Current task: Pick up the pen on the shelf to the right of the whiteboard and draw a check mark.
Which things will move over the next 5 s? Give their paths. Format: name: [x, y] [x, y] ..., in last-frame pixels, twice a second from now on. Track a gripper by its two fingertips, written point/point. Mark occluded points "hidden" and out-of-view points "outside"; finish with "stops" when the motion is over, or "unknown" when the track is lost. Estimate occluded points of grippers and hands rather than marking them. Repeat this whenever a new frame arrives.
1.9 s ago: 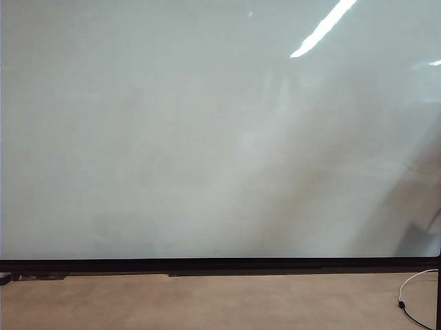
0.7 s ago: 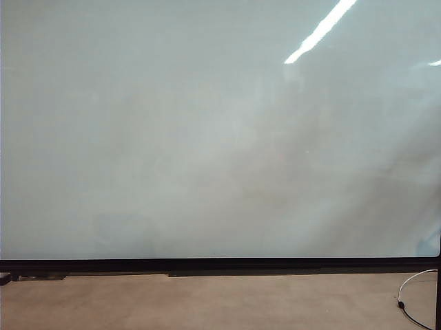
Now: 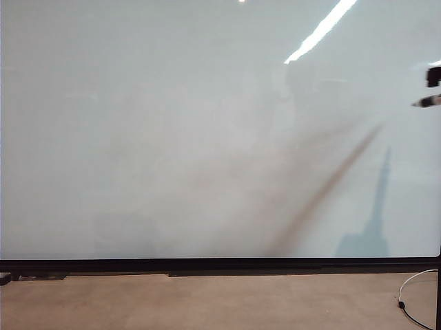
black whiteboard marker pen: [439, 100] [343, 103] [269, 118] [262, 117] [268, 113] [271, 116] [273, 117] [277, 125] [282, 137] [286, 142] [287, 146]
robot's right gripper: outside [351, 95]/[355, 95] [272, 108]/[276, 108] [264, 110]/[268, 110] [271, 106]/[275, 106] [274, 109]/[278, 108] [278, 111]/[283, 111] [282, 121]/[286, 121] [287, 132]/[291, 132] [291, 137]/[295, 137] [292, 140]/[296, 139]

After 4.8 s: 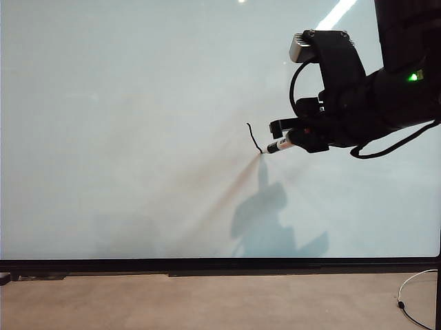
black whiteboard marker pen: [286, 142] [289, 149] [289, 149] [291, 146] [296, 140] [298, 138] [300, 136] [301, 135] [308, 128] [316, 121] [328, 110]
robot's right gripper: [291, 137]/[295, 137] [294, 142]/[298, 141] [295, 141]/[299, 140] [296, 140]/[300, 139] [301, 129]/[305, 128] [302, 126]/[306, 125] [304, 124]/[308, 122] [304, 124]/[308, 122] [310, 114]/[314, 112] [317, 107]/[321, 105] [327, 96]/[331, 94]

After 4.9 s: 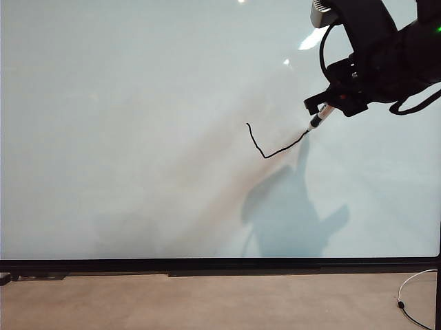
black whiteboard marker pen: [326, 111] [334, 102] [345, 95] [354, 87] [364, 64] [409, 58] [434, 69] [439, 95] [439, 126] hidden hidden
robot's right gripper: [325, 97]/[329, 96] [331, 89]/[336, 87] [345, 81]/[349, 79] [352, 77]/[356, 75] [365, 50]/[370, 48] [419, 42]/[425, 40] outside outside outside outside outside

